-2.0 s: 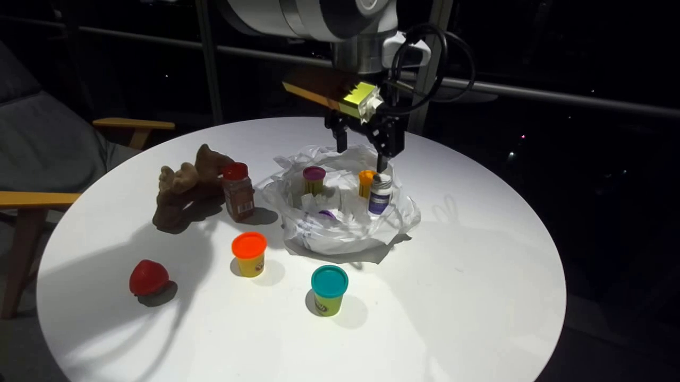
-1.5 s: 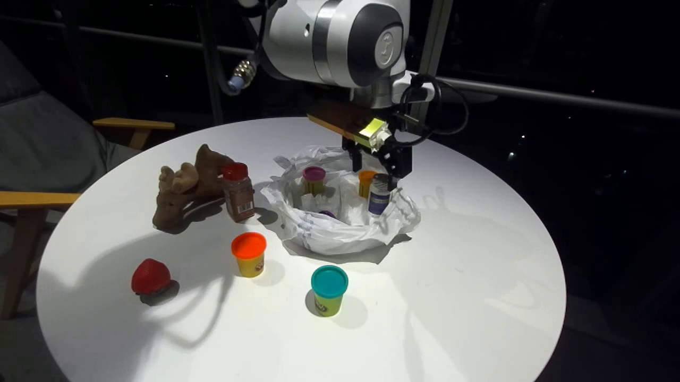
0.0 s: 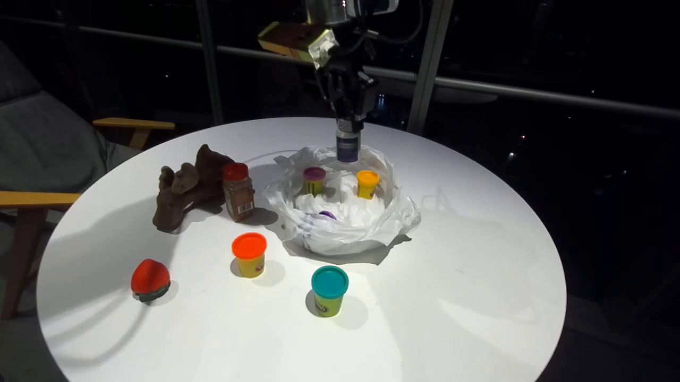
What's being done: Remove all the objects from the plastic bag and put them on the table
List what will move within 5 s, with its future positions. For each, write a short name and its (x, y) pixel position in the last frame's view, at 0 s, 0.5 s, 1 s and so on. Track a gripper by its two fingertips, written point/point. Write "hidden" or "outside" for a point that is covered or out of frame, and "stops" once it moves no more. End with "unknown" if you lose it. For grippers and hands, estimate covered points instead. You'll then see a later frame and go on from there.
white bottle with blue label: (347, 140) (299, 138) (244, 200) (235, 250) (243, 297) (266, 276) (271, 272) stops
gripper: (359, 131)/(345, 124) (311, 123)/(295, 113) (254, 191)/(237, 174) (249, 243)/(229, 223) (260, 290)/(238, 272) (282, 262)/(258, 249) (309, 225)/(261, 201) (353, 151)/(308, 130) (344, 167)/(310, 148) (359, 186)/(329, 168) (371, 183)/(344, 166)

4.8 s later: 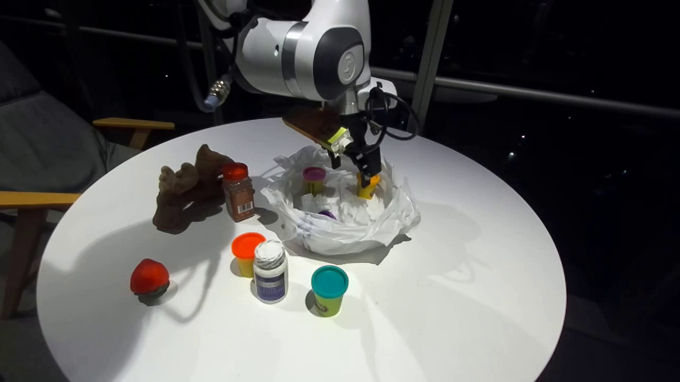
yellow tub with light orange lid: (367, 185) (367, 185) (367, 184) (366, 177) (355, 144) (312, 136) (278, 182) (256, 215) (239, 218) (236, 228) (243, 220)
gripper: (365, 186)/(337, 169) (383, 181)/(357, 165) (384, 190)/(361, 175) (378, 188)/(364, 179) (370, 145)/(356, 137) (323, 136)/(307, 129) (296, 186)/(278, 176) (272, 221)/(250, 211) (255, 223)/(232, 214) (251, 238)/(228, 231) (274, 208)/(238, 200)

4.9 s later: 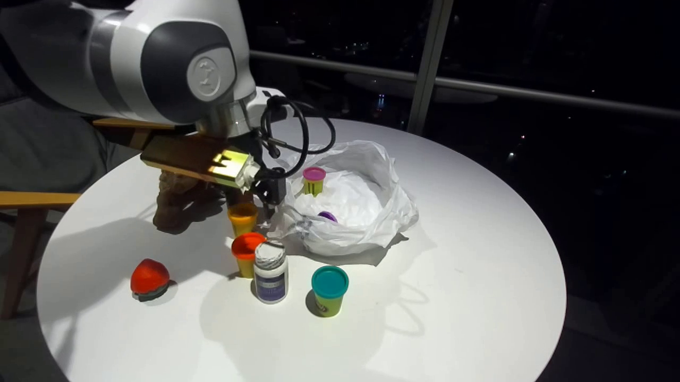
purple plastic toy: (324, 222) (324, 222) (324, 222) (324, 222) (324, 222) (326, 218) (315, 204) (283, 183) (251, 180) (221, 204) (190, 227)
gripper: (269, 214)/(236, 206) (295, 182)/(252, 174) (326, 170)/(284, 161) (335, 219)/(296, 203) (335, 225)/(303, 211) (340, 223)/(321, 214) (346, 189)/(327, 181) (324, 148)/(306, 139) (253, 190)/(235, 179) (187, 207)/(168, 197) (193, 220)/(172, 212)

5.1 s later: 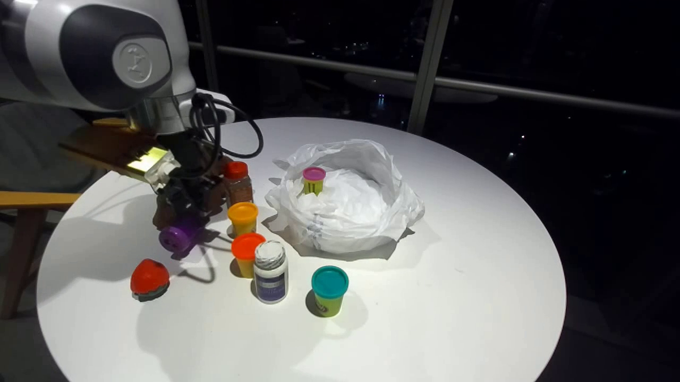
yellow tub with magenta lid: (313, 181) (313, 181) (313, 181) (313, 181) (313, 181) (313, 181) (313, 181) (313, 181) (313, 181) (314, 174) (315, 153)
gripper: (203, 222)/(182, 215) (210, 222)/(188, 216) (217, 216)/(176, 205) (233, 165)/(193, 153) (291, 134)/(255, 122) (319, 163)/(292, 147) (334, 161)/(316, 141) (329, 172)/(318, 151) (323, 188)/(315, 167) (319, 187)/(312, 169) (320, 182)/(315, 170)

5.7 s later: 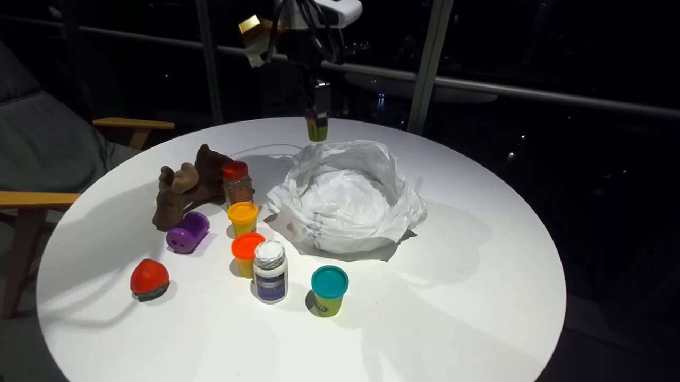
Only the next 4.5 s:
yellow tub with magenta lid: (317, 125) (261, 130) (159, 199) (121, 239) (125, 245) (132, 236) stops
gripper: (323, 127)/(315, 115) (271, 129)/(260, 116) (174, 198)/(155, 181) (137, 237)/(106, 225) (143, 246)/(113, 236) (148, 232)/(119, 224) (156, 228)/(116, 217) (180, 197)/(135, 181) (203, 121)/(172, 102) (194, 107)/(169, 88)

